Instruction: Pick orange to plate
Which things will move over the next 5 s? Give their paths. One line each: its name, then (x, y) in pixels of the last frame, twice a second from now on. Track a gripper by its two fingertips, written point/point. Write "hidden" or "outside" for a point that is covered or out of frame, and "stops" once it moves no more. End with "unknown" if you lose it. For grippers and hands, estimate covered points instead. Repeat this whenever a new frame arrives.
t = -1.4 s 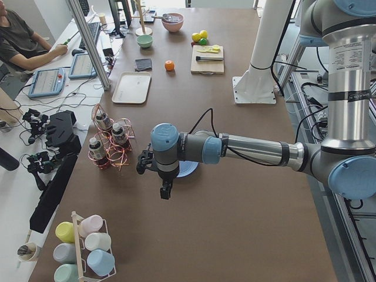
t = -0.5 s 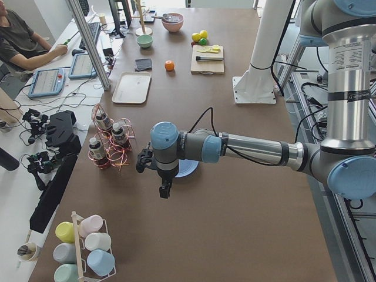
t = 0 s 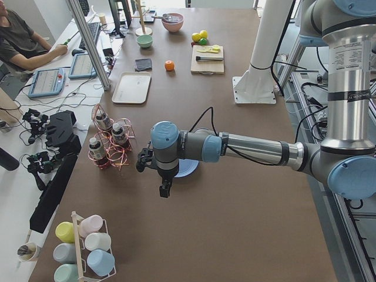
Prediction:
blue plate: (178, 159) (178, 159) (178, 159) (178, 159) (178, 159) (178, 159) (178, 159) (178, 157) (178, 155) (178, 152) (181, 129)
robot's left gripper: (167, 194)/(173, 175) (167, 194)/(173, 175) (167, 194)/(173, 175) (167, 194)/(173, 174) (168, 194)/(174, 175) (166, 195)/(171, 176) (170, 189)/(173, 172) (174, 185)/(177, 170) (176, 182)/(177, 174) (175, 172)/(175, 171) (179, 138)/(179, 137)
robot's right gripper: (190, 7)/(189, 2) (190, 8)/(189, 2) (190, 8)/(189, 2) (190, 8)/(190, 3) (191, 8)/(190, 3) (190, 10)/(189, 5) (190, 12)/(188, 7) (190, 12)/(188, 7) (190, 12)/(188, 8) (189, 14)/(187, 9) (185, 23)/(182, 19)

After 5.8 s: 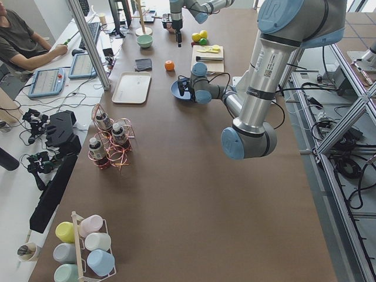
orange: (169, 66) (169, 66) (169, 66) (169, 66) (169, 66) (169, 66) hidden hidden hidden (193, 85) (193, 85)
robot's left gripper: (191, 101)/(191, 100) (196, 97)/(196, 96) (196, 99)/(195, 95) (197, 102)/(194, 90) (197, 101)/(194, 90) (194, 100)/(191, 89) (184, 111)/(183, 98) (175, 118)/(175, 105) (173, 119)/(172, 107) (169, 120)/(168, 107) (153, 133)/(158, 119)
robot's right gripper: (180, 46)/(178, 41) (177, 53)/(176, 47) (173, 60)/(173, 54) (169, 66)/(169, 60) (169, 68)/(169, 62) (170, 69)/(170, 63) (179, 77)/(179, 71) (191, 88)/(191, 82) (192, 89)/(192, 83) (190, 82)/(190, 75) (177, 49)/(176, 43)

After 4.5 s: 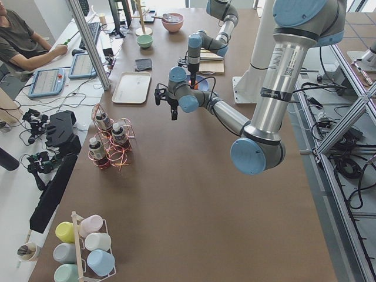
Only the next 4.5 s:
robot's left gripper: (170, 120)/(169, 107) (154, 131)/(158, 118) (151, 168)/(158, 151) (155, 185)/(161, 166) (155, 185)/(162, 166) (158, 190)/(163, 170) stops
robot's right gripper: (190, 84)/(191, 76) (177, 51)/(177, 45) (178, 23)/(175, 18) (188, 11)/(185, 6) (191, 11)/(188, 7) stops

